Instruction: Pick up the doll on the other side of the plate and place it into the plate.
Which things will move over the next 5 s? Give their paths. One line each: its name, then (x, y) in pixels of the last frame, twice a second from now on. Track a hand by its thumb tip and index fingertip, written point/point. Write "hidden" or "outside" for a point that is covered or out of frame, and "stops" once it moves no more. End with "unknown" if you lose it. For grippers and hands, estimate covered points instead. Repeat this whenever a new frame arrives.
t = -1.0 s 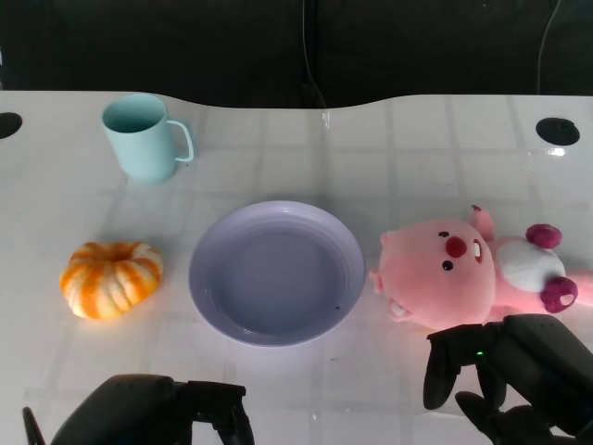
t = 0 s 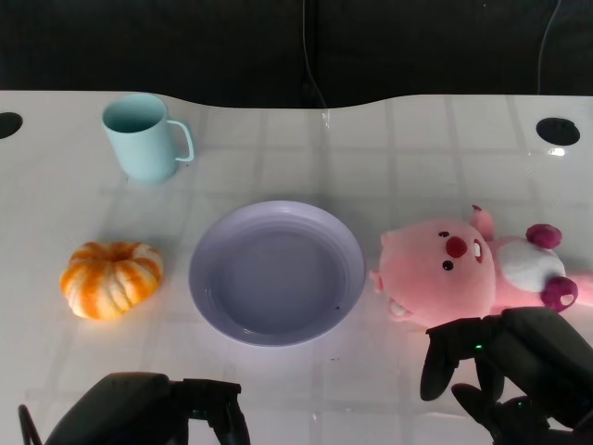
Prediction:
pink plush doll: (474, 274) (474, 274) (474, 274) (474, 272) (474, 270) (468, 261) (464, 252) (459, 234) (429, 200) (356, 188) (275, 214)
left robot hand: (229, 443)/(245, 443) (231, 443)/(246, 443) (236, 442)/(251, 438) (235, 443)/(252, 439) (235, 443)/(253, 440) (234, 443)/(254, 443) (233, 443)/(254, 443) (232, 443)/(253, 443) (233, 443)/(252, 442) (243, 443)/(262, 441) (255, 443)/(273, 439)
right robot hand: (454, 388)/(427, 398) (442, 346)/(410, 318) (481, 306)/(458, 198) (488, 300)/(473, 210) (494, 293)/(489, 222) (487, 275)/(486, 229) (481, 268)/(481, 223) (480, 259)/(480, 205) (460, 223)/(454, 165) (395, 202)/(377, 146) (324, 217)/(294, 168)

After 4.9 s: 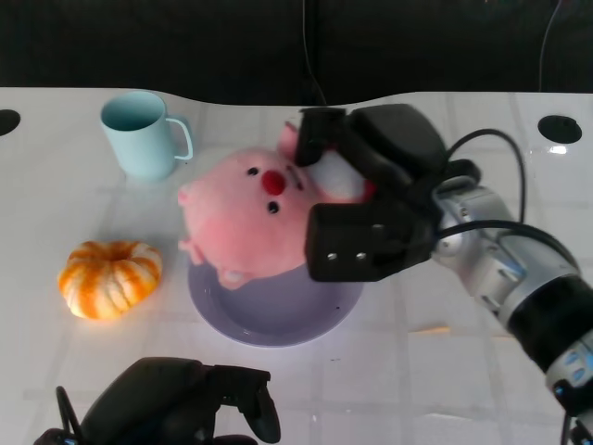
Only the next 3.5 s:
pink plush doll: (281, 205) (252, 249) (259, 244) (260, 246) stops
left robot hand: (255, 443)/(273, 439) (255, 442)/(272, 439) (254, 441)/(271, 438) (251, 440)/(268, 436) (249, 438)/(266, 434) (246, 437)/(262, 432) (241, 438)/(258, 434) (240, 440)/(256, 437)
right robot hand: (328, 212)/(300, 162) (307, 235)/(268, 192) (343, 255)/(282, 183) (383, 291)/(332, 243) (424, 327)/(382, 302) (458, 357)/(428, 356) (466, 360)/(454, 378) (466, 362)/(453, 378)

